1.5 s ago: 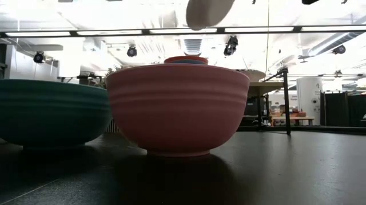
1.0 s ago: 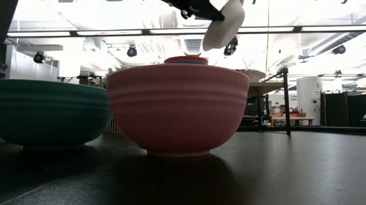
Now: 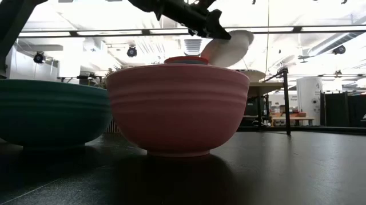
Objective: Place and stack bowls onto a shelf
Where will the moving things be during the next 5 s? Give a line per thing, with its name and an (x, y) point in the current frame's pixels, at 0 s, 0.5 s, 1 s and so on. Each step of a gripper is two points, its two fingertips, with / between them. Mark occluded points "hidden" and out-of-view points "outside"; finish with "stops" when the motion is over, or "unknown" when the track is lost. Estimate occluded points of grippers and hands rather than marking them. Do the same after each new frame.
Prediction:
patterned white paper bowl: (227, 50) (230, 57) (234, 64) (234, 65) (234, 65) (235, 67) (236, 70) (238, 73) stops
left gripper: (230, 39)/(231, 36) (215, 30)/(218, 26) (200, 22)/(205, 16) outside outside outside outside outside outside outside (83, 99)/(94, 96)
right gripper: outside outside (287, 0)/(288, 0) (248, 7)/(247, 5) (221, 27)/(219, 24) (214, 51)/(213, 49) (215, 53)/(214, 51) (217, 49)/(216, 47) (226, 44)/(224, 41) (238, 37)/(237, 33) (251, 30)/(249, 26)

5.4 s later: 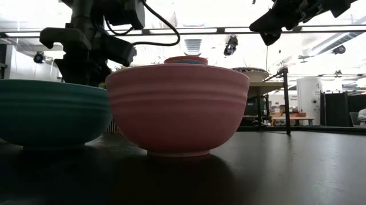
green bowl: (49, 114) (51, 114) (121, 27) (167, 14) (179, 37) (182, 47) (185, 56) (186, 62) stops
left gripper: (78, 109)/(97, 104) (83, 108)/(89, 106) (102, 17)/(106, 16) (149, 8)/(152, 7) (166, 35)/(169, 33) (169, 40)/(172, 38) (163, 29)/(166, 26) (156, 20)/(159, 15) (148, 12)/(149, 7) (137, 12)/(138, 6) (137, 12)/(138, 6)
right gripper: (251, 30)/(249, 26) (252, 32)/(250, 28) (261, 44)/(259, 41) (262, 46)/(260, 44) (263, 50)/(261, 47) (260, 49)/(258, 46) (244, 44)/(243, 40) (224, 38)/(223, 34) (196, 31)/(195, 28) (179, 39)/(178, 36) (183, 53)/(181, 51)

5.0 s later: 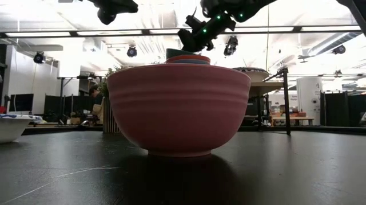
left gripper: (137, 12)/(138, 6) (142, 18)/(144, 13) (144, 19)/(144, 14) (144, 20)/(144, 14) (144, 20)/(144, 14) (144, 17)/(144, 12) (144, 11)/(144, 7) (144, 4)/(144, 3) (146, 1)/(145, 0) stops
right gripper: (183, 53)/(181, 51) (172, 44)/(170, 42) (169, 55)/(167, 53) (167, 54)/(165, 52) (164, 53)/(162, 51) (182, 57)/(180, 54) (232, 60)/(229, 56) (282, 63)/(278, 58) (324, 75)/(323, 71) (330, 89)/(344, 85) (344, 90)/(353, 86)

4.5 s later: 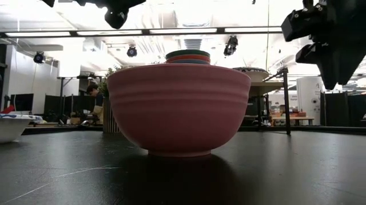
patterned white paper bowl: hidden hidden hidden (331, 46) (246, 31) (240, 53) (240, 68) (238, 72) stops
left gripper: (146, 1)/(145, 0) (146, 1)/(145, 0) (145, 2)/(145, 0) (145, 2)/(145, 0) (145, 2)/(145, 0) (145, 2)/(145, 0) (145, 3)/(145, 0) (145, 3)/(145, 0) (145, 5)/(144, 1) (144, 7)/(144, 2) (149, 11)/(148, 5)
right gripper: (330, 89)/(344, 85) (344, 90)/(353, 86) (358, 92)/(361, 88) (353, 28)/(357, 24) (265, 29)/(267, 26) (256, 51)/(259, 49) (254, 65)/(256, 64) (251, 66)/(257, 66) (245, 47)/(243, 44) (243, 32)/(241, 26) (249, 31)/(247, 27)

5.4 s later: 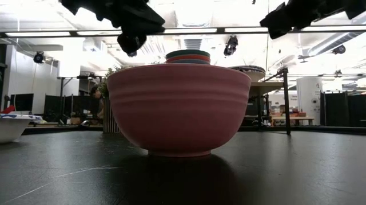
pink bowl: (179, 108) (179, 108) (179, 108) (179, 108) (179, 107) (177, 106) (182, 35) (178, 29) (181, 42) (185, 55) (186, 58)
left gripper: (164, 30)/(165, 21) (162, 48)/(168, 40) (161, 66)/(171, 60) (156, 78)/(168, 73) (148, 80)/(157, 77) (142, 82)/(148, 80) (157, 28)/(161, 26) (159, 26)/(162, 23) (164, 36)/(168, 32) (171, 44)/(175, 40) (176, 47)/(180, 44)
right gripper: (261, 26)/(260, 22) (265, 23)/(264, 20) (269, 21)/(268, 17) (272, 19)/(270, 15) (272, 19)/(270, 15) (272, 19)/(270, 15) (272, 19)/(270, 15) (272, 19)/(270, 15) (272, 20)/(270, 17) (272, 22)/(270, 18) (267, 29)/(266, 26)

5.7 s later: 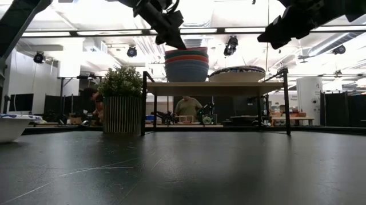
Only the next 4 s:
left gripper: (184, 50)/(186, 49) (179, 40)/(181, 39) (164, 14)/(166, 11) (146, 15)/(148, 11) (138, 12)/(140, 9) (130, 9)/(131, 6) (108, 24)/(112, 22) (49, 55)/(61, 59) (14, 97)/(24, 98)
right gripper: (259, 42)/(257, 38) (240, 32)/(238, 28) (211, 32)/(209, 29) (184, 39)/(182, 37) (180, 42)/(178, 40) (176, 44)/(174, 42) (192, 30)/(190, 28) (220, 18)/(219, 15) (228, 19)/(226, 15)

